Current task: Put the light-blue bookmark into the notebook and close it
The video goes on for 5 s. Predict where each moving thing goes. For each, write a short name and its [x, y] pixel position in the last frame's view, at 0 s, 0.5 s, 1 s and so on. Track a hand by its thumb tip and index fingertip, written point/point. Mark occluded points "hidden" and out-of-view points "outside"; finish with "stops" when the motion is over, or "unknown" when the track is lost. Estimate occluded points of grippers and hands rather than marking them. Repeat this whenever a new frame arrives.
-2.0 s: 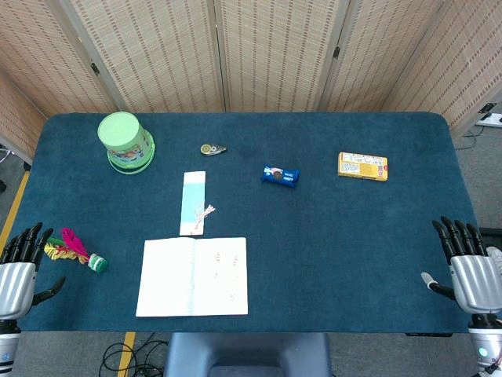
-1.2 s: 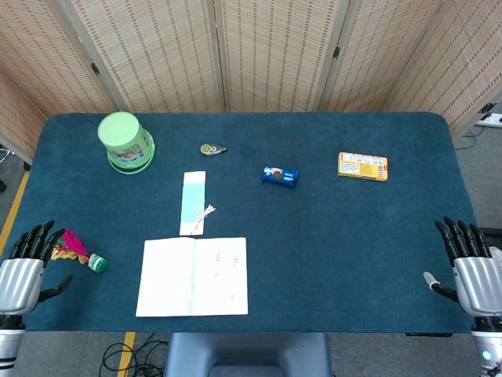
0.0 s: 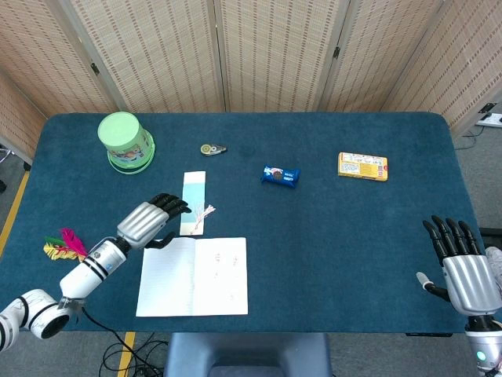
light-blue bookmark with tassel: [193, 203] [193, 203] [193, 203] [193, 203] [187, 202] [176, 201] stops
left robot hand: [174, 233]/[191, 211] [195, 220]/[205, 200] [204, 214]/[207, 200] [213, 220]/[215, 207] [207, 218]/[207, 206] [185, 216]/[188, 201] [163, 222]/[174, 197] [159, 231]/[176, 196] [158, 229]/[175, 192] [157, 228]/[172, 194] [168, 232]/[186, 196]
right robot hand: [418, 273]/[424, 221] [423, 273]/[430, 221] [420, 272]/[426, 219] [422, 272]/[428, 220] [423, 273]/[430, 220] [423, 273]/[430, 221] [422, 274]/[429, 222] [422, 275]/[428, 223] [423, 276]/[430, 224] [424, 276]/[431, 225] [427, 278]/[435, 226]

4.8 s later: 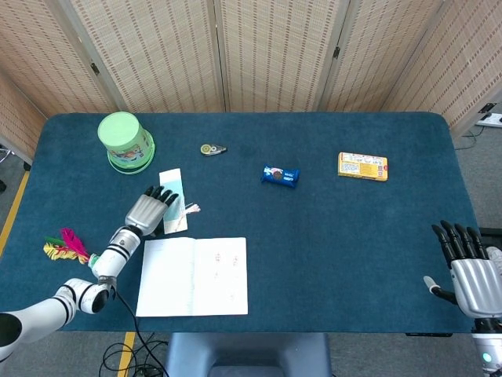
light-blue bookmark with tassel: [173, 201] [177, 204] [178, 206] [179, 207] [179, 207] [177, 211] [174, 215] stops
left robot hand: [160, 230]/[179, 195] [179, 234]/[197, 199] [182, 222]/[197, 195] [181, 212]/[193, 192] [177, 210]/[187, 194] [166, 212]/[176, 194] [159, 220]/[170, 199] [159, 224]/[171, 197] [160, 228]/[171, 196] [160, 230]/[169, 199] [159, 229]/[169, 200]
right robot hand: [425, 277]/[433, 225] [430, 279]/[439, 227] stops

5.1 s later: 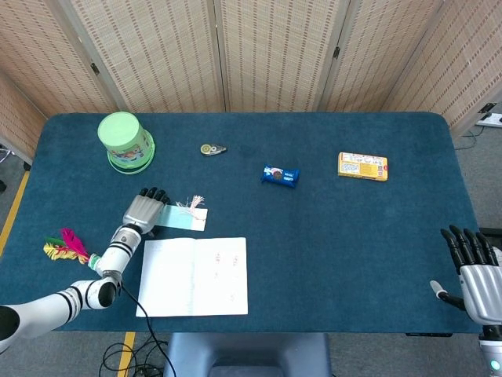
light-blue bookmark with tassel: [173, 216] [173, 216] [173, 216] [173, 217] [176, 217] [185, 216] [200, 222] [217, 245] [225, 276] [225, 295] [225, 308]
left robot hand: [159, 229]/[169, 200] [160, 228]/[170, 200] [161, 227]/[171, 200] [162, 227]/[171, 201] [164, 227]/[173, 201] [170, 226]/[180, 198] [185, 229]/[197, 202] [206, 248]/[219, 226] [219, 274]/[233, 261] [221, 295]/[235, 286] [223, 313]/[239, 307]

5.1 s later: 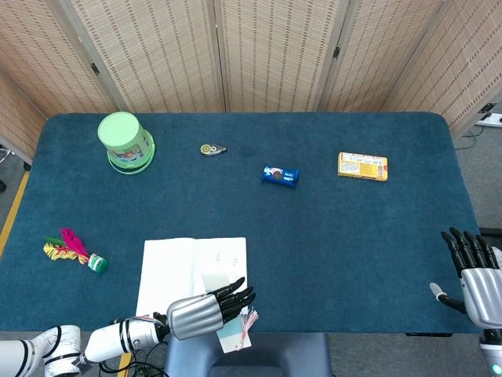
light-blue bookmark with tassel: [226, 311] [220, 306] [222, 304] [217, 293] [208, 281] [204, 276] [204, 277] [208, 277] stops
left robot hand: [224, 317]/[240, 311] [220, 311]/[235, 306] [221, 306]/[237, 300] [216, 295]/[232, 288] [208, 283]/[223, 276] [203, 278]/[218, 270] [205, 279]/[220, 271] [208, 280]/[227, 270] [208, 287]/[231, 277] [207, 302]/[230, 296] [208, 311]/[229, 308]

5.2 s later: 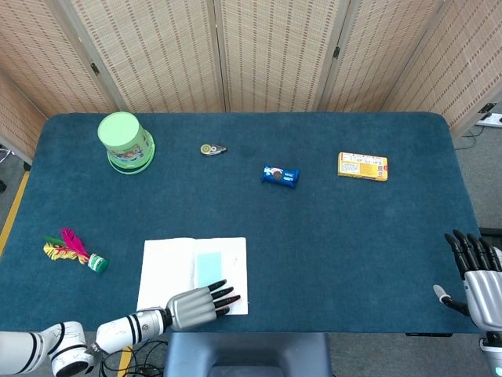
left robot hand: [209, 313]/[229, 310] [209, 315]/[229, 312] [208, 314]/[227, 310] [204, 307]/[224, 302] [197, 270]/[215, 257] [190, 245]/[204, 230] [192, 245]/[205, 231] [195, 248]/[207, 234] [196, 249]/[209, 235] [186, 244]/[201, 226] [162, 252]/[181, 222]

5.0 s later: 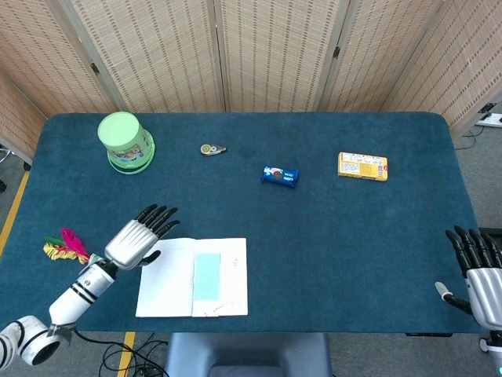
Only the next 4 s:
light-blue bookmark with tassel: [206, 278] [206, 278] [206, 278] [206, 278] [206, 278] [211, 276] [219, 268] [229, 258] [229, 258]
white notebook: [193, 277] [193, 277] [193, 277] [193, 277] [193, 277] [197, 276] [212, 268] [232, 256] [241, 259]
left robot hand: [160, 252]/[180, 222] [140, 283]/[163, 251] [138, 300]/[163, 268] [136, 307]/[162, 274] [139, 312]/[166, 280] [147, 312]/[177, 280] [166, 297]/[192, 263] [193, 274]/[207, 237] [220, 269]/[241, 232]
right robot hand: [437, 284]/[446, 231] [432, 281]/[439, 229] [429, 282]/[436, 230] [428, 283]/[435, 230] [428, 283]/[435, 231] [430, 283]/[438, 231] [432, 283]/[441, 230] [435, 282]/[445, 229] [440, 284]/[453, 232]

